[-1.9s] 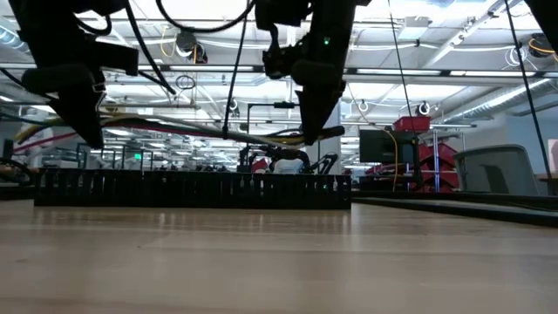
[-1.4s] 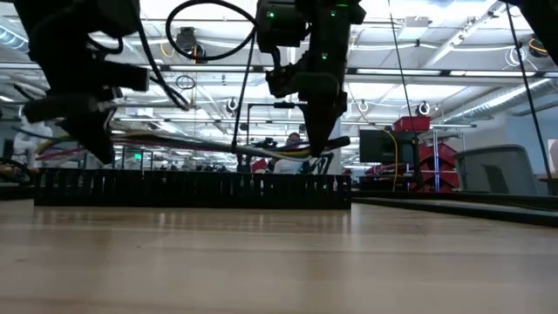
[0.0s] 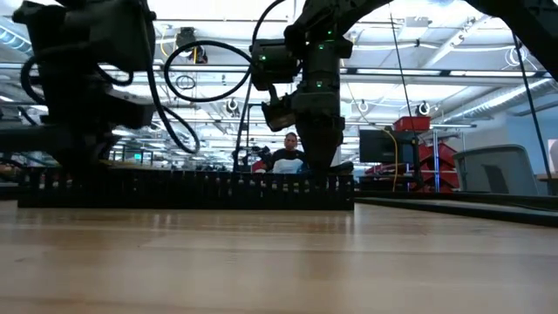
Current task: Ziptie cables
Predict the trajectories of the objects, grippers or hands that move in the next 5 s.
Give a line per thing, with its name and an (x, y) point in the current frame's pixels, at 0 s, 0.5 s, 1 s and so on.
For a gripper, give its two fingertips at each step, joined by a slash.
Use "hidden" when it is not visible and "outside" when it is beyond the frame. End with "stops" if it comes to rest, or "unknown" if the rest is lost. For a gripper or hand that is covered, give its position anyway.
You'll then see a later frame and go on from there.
zip-tied multicolored cable bundle: (181, 176) (178, 181) (179, 185) (181, 191) (180, 188) (181, 185) (181, 194) (181, 194) (181, 194) (182, 195) (186, 196)
black slotted cable duct: (186, 190) (185, 190) (188, 190) (196, 189) (193, 186) (197, 183) (197, 190) stops
robot's left gripper: (95, 192)/(94, 193) (85, 208)/(82, 210) (97, 198)/(84, 204) (100, 189)/(83, 196) (97, 172)/(79, 177) (102, 166)/(85, 171) (89, 166)/(89, 166) (108, 142)/(108, 142) (160, 144)/(160, 144) (137, 176)/(137, 176) (124, 182)/(124, 182)
robot's right gripper: (322, 184)/(322, 184) (321, 184)/(321, 184) (322, 184)/(322, 184) (325, 182)/(325, 185) (328, 174)/(326, 177) (329, 171)/(326, 174) (327, 170)/(327, 170) (331, 153)/(331, 153) (296, 144)/(296, 144) (316, 188)/(316, 188) (334, 209)/(334, 209)

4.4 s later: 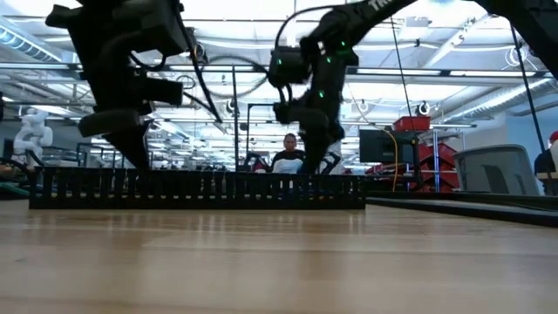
zip-tied multicolored cable bundle: (181, 194) (185, 195) (192, 198) (197, 199) stops
black slotted cable duct: (197, 190) (200, 191) (205, 193) (211, 194) stops
robot's left gripper: (144, 171)/(144, 171) (130, 183)/(130, 183) (97, 182)/(97, 182) (120, 146)/(120, 146) (211, 25)/(211, 25) (214, 38)/(214, 38) (208, 54)/(208, 54) stops
robot's right gripper: (311, 175)/(311, 175) (331, 208)/(331, 208) (344, 212)/(344, 212) (329, 155)/(329, 155) (370, 79)/(372, 81) (360, 136)/(384, 143) (355, 183)/(387, 187) (362, 190)/(392, 188) (361, 206)/(392, 204) (372, 211)/(405, 212) (374, 214)/(406, 213)

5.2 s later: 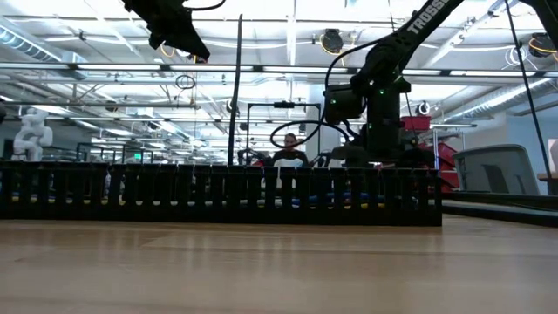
robot's left gripper: (207, 57)/(207, 57) (207, 57)/(207, 57) (206, 58)/(206, 58) (203, 62)/(203, 62) (201, 64)/(201, 64) (201, 64)/(201, 64) (196, 69)/(196, 69) stops
robot's right gripper: (375, 218)/(407, 216) (385, 218)/(402, 216) (385, 214)/(403, 212) (374, 202)/(392, 201) (382, 200)/(399, 199) (369, 183)/(376, 183) (373, 191)/(395, 188) (369, 201)/(399, 201) (381, 211)/(409, 211) (389, 211)/(406, 211) (378, 199)/(395, 199)

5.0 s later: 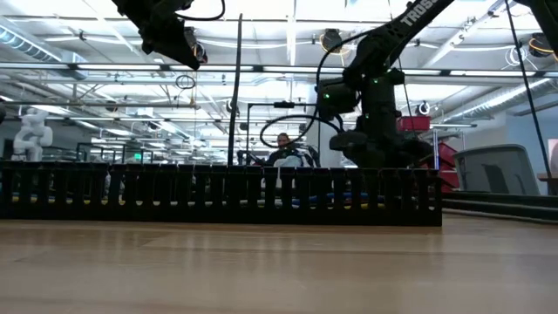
long black duct cover: (462, 204) (450, 181) (441, 130) (442, 94) (446, 110) (446, 132) (441, 154) (440, 163) (440, 170) (440, 163) (438, 135)
robot's left gripper: (196, 68)/(196, 68) (196, 68)/(196, 68) (196, 69)/(196, 69) (186, 77)/(186, 77) (174, 84)/(174, 84) (174, 83)/(174, 83) (174, 83)/(174, 83) (174, 83)/(174, 83) (175, 83)/(175, 83) (175, 82)/(175, 82) (127, 101)/(127, 101)
robot's right gripper: (378, 199)/(395, 199) (354, 175)/(371, 177) (327, 112)/(340, 121) (366, 65)/(367, 83) (389, 87)/(377, 104) (394, 117)/(376, 129) (387, 151)/(375, 159) (382, 154)/(368, 160) (383, 158)/(366, 163) (397, 161)/(380, 166) (364, 125)/(352, 134)

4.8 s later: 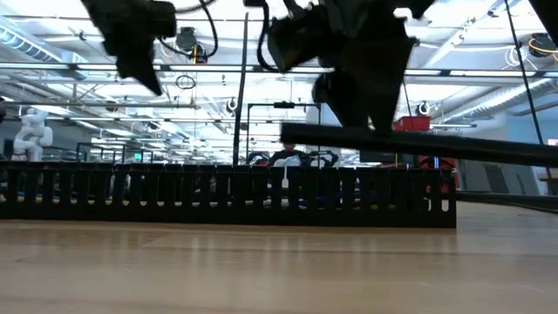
black slotted cable duct: (221, 194) (221, 194) (221, 194) (221, 194) (223, 194) (229, 194) (236, 194) stops
long black duct cover: (440, 146) (434, 120) (432, 117) (436, 114) (437, 107) (438, 103) (439, 102) (441, 102) (442, 98) (445, 85) (444, 86)
robot's left gripper: (158, 94)/(158, 94) (79, 82)/(79, 82) (19, 136)/(19, 136) (114, 191)/(114, 191) (168, 169)/(168, 169) (216, 188)/(216, 188) (246, 187)/(246, 187) (284, 146)/(284, 146) (305, 164)/(305, 164) (316, 197)/(316, 197) (264, 57)/(264, 57)
robot's right gripper: (384, 137)/(368, 146) (363, 103)/(352, 111) (348, 95)/(344, 101) (355, 94)/(350, 100) (354, 84)/(351, 90) (356, 82)/(353, 88) (358, 83)/(355, 88) (359, 83)/(356, 88) (362, 82)/(359, 86) (360, 57)/(363, 63) (370, 59)/(371, 65)

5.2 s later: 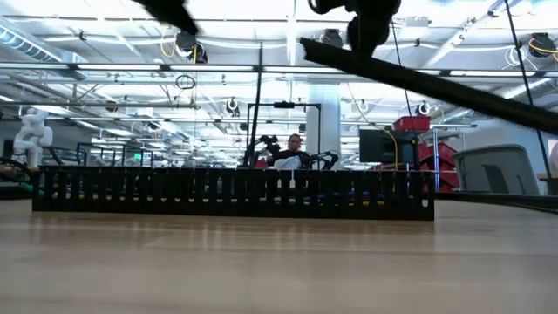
long black duct cover: (442, 90) (437, 125) (432, 160) (427, 165) (424, 168) (425, 172) stops
robot's left gripper: (197, 33)/(197, 33) (158, 16)/(158, 16) (158, 27)/(158, 27) (158, 26)/(158, 26) (158, 26)/(158, 26) (158, 26)/(158, 26) (180, 79)/(180, 79) (206, 102)/(206, 102) (235, 136)/(235, 136) (282, 156)/(282, 156) (300, 158)/(300, 158)
robot's right gripper: (366, 62)/(363, 73) (386, 115)/(375, 127) (363, 140)/(355, 147) (349, 145)/(340, 152) (344, 148)/(338, 155) (355, 170)/(347, 175) (351, 170)/(344, 175) (346, 171)/(339, 176) stops

